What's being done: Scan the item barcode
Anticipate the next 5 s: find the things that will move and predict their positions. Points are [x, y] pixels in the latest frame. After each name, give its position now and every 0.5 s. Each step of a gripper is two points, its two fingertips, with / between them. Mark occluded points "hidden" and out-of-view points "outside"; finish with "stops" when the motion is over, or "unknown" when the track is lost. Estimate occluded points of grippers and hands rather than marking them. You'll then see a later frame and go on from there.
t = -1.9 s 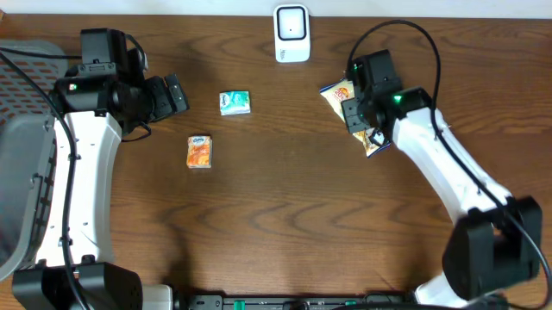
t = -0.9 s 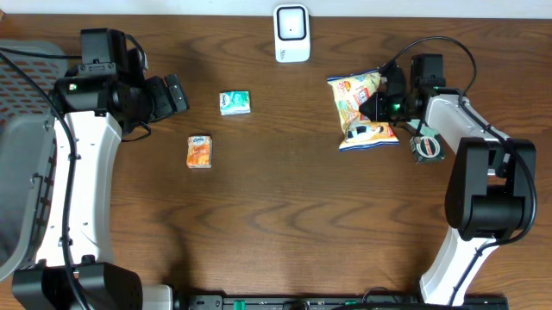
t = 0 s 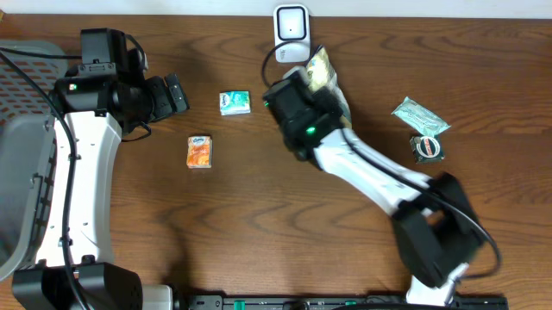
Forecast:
yellow snack bag: [323, 90] [317, 113] [303, 123] [303, 125] [304, 125] [305, 124] [308, 122] [317, 118] [317, 116] [314, 116] [310, 118]
robot's right gripper: [327, 96]/[327, 96] [303, 127]/[307, 115] [267, 137]/[279, 124] [316, 122]/[316, 122] [305, 147]/[305, 147] [306, 125]/[313, 125] [305, 164]/[310, 164] [344, 128]/[352, 126] [350, 92]/[379, 100] [329, 97]/[356, 114] [331, 116]/[334, 117]

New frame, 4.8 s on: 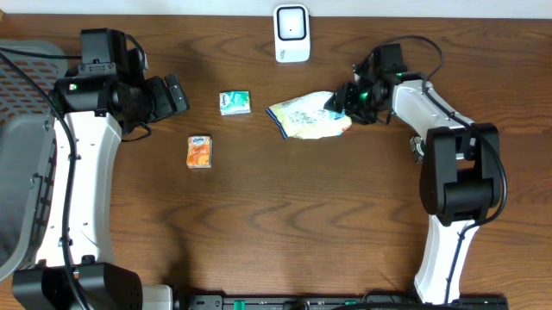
yellow snack bag: [311, 115] [309, 123] [306, 134] [307, 129] [308, 119] [310, 109] [312, 103] [317, 102] [322, 106] [323, 127] [316, 137]
robot's left gripper: [143, 115]/[184, 99] [143, 115]/[184, 99] [143, 115]/[184, 99] [143, 115]/[184, 99] [143, 115]/[184, 99] [143, 115]/[184, 99] [143, 115]/[184, 99] [143, 115]/[184, 99] [143, 115]/[184, 99] [143, 115]/[184, 98] [159, 118]/[196, 98]
robot's right gripper: [326, 107]/[340, 114] [331, 125]/[331, 125] [326, 123]/[344, 124] [318, 106]/[339, 113] [310, 122]/[311, 122] [330, 102]/[330, 102] [338, 72]/[338, 72] [341, 65]/[341, 65] [322, 78]/[322, 78] [339, 107]/[339, 107] [334, 119]/[342, 120]

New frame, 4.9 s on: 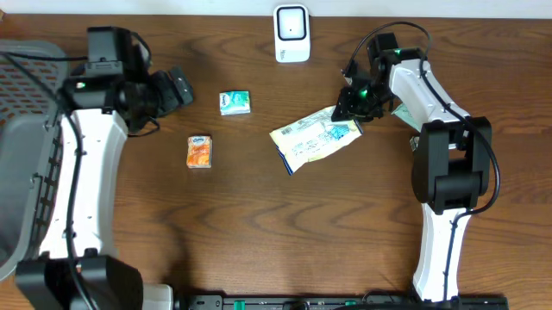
yellow snack bag: [316, 137] [316, 137] [316, 138] [319, 138] [320, 139] [318, 139] [316, 138] [310, 135] [311, 113] [329, 66] [304, 4]
robot's left gripper: [154, 113]/[192, 93] [216, 117]/[218, 116] [277, 135]/[278, 135] [285, 135]/[286, 135] [285, 155]/[286, 155] [288, 159]/[289, 158] [288, 159]/[289, 158] [274, 156]/[275, 155] [184, 132]/[195, 125] [157, 145]/[193, 122] [157, 145]/[193, 122]
robot's right gripper: [334, 118]/[342, 119] [335, 119]/[341, 120] [335, 121]/[342, 122] [332, 122]/[346, 124] [331, 117]/[351, 121] [323, 123]/[342, 126] [317, 133]/[324, 133] [311, 133]/[314, 133] [325, 94]/[328, 93] [348, 59]/[351, 56] [307, 13]/[315, 8]

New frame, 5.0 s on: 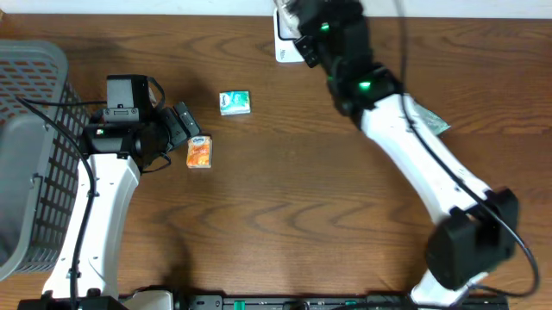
yellow snack bag: [304, 4] [305, 17] [300, 29] [302, 32] [368, 38] [455, 92] [467, 124] [470, 115] stops
robot's right gripper: [307, 13]/[315, 8] [304, 22]/[306, 15] [296, 31]/[295, 25] [296, 28]/[296, 22] [367, 30]/[375, 25] [465, 91]/[472, 93] [483, 112]/[505, 130] [476, 101]/[510, 125] [318, 81]/[355, 78] [228, 86]/[262, 76] [240, 106]/[250, 105]

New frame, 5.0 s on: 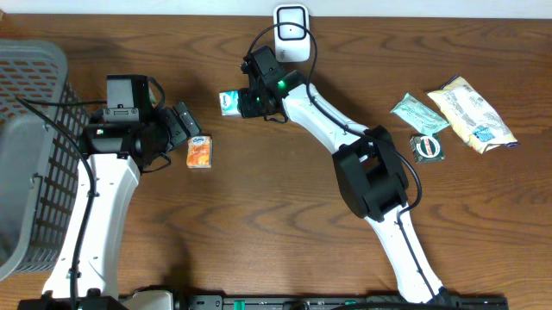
teal tissue pack: [235, 102] [244, 118] [253, 131] [253, 131] hidden [291, 111] [291, 111] [291, 111] [291, 111] [291, 111] [294, 96]
robot's right gripper: [239, 107]/[250, 106] [249, 107]/[249, 107] [273, 115]/[278, 111] [216, 128]/[226, 126] [248, 139]/[257, 138] [310, 109]/[322, 106] [262, 109]/[264, 108] [289, 115]/[295, 114] [295, 108]/[309, 108] [293, 117]/[302, 118] [295, 114]/[295, 114]

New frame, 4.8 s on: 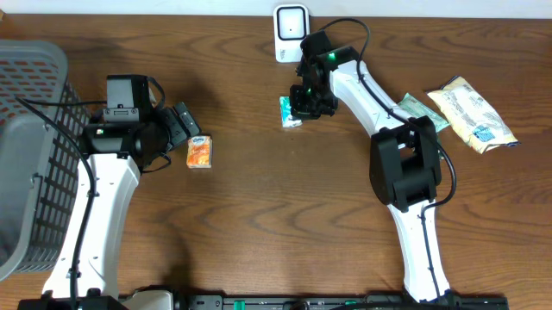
teal tissue pack: [291, 112] [301, 64] [332, 39] [299, 50] hidden [293, 15] [307, 10] [336, 19] [412, 83] [441, 127] hidden
robot's right gripper: [297, 117]/[297, 117] [310, 71]/[310, 71] [337, 53]/[337, 53] [306, 55]/[306, 55] outside [304, 20]/[304, 20] [302, 29]/[302, 29] [349, 9]/[349, 9] [431, 101]/[431, 101] [413, 109]/[436, 117] [280, 94]/[297, 94]

